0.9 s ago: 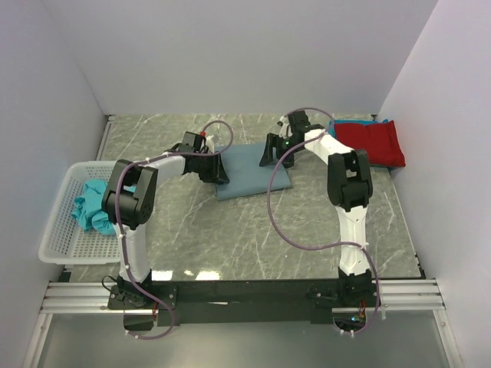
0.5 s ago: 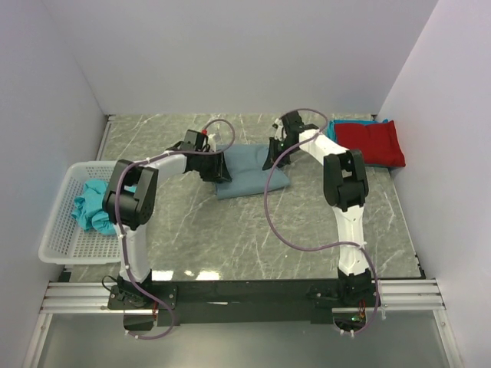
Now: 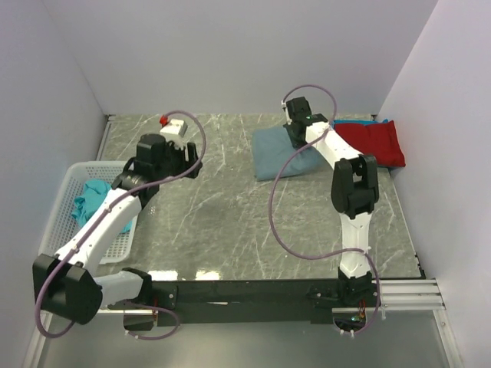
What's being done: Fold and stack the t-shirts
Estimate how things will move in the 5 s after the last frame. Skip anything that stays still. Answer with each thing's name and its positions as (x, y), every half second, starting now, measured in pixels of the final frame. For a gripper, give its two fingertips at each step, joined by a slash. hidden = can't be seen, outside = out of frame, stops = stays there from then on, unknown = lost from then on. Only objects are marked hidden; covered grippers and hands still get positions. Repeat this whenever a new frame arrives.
folded grey-blue t-shirt: (288, 153) (320, 143) (328, 138) (336, 132) (342, 129) (353, 127) (350, 121) (341, 122) (339, 126) (344, 131) (351, 135)
robot's left gripper: (185, 160)/(202, 164) (181, 173)/(198, 177) stops
robot's right gripper: (301, 146)/(302, 146) (334, 129)/(335, 128) (346, 123)/(348, 122) (353, 111)/(355, 110) (359, 109)/(360, 108) (371, 112)/(373, 112) (368, 105)/(369, 104) (354, 103)/(356, 102) (357, 110)/(358, 109) (358, 115)/(359, 114) (362, 115)/(363, 114)

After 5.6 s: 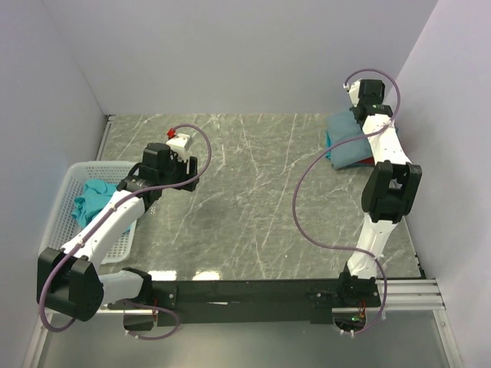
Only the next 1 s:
robot's right gripper: (376, 124)/(378, 123) (381, 130)/(400, 120) (365, 123)/(382, 117)

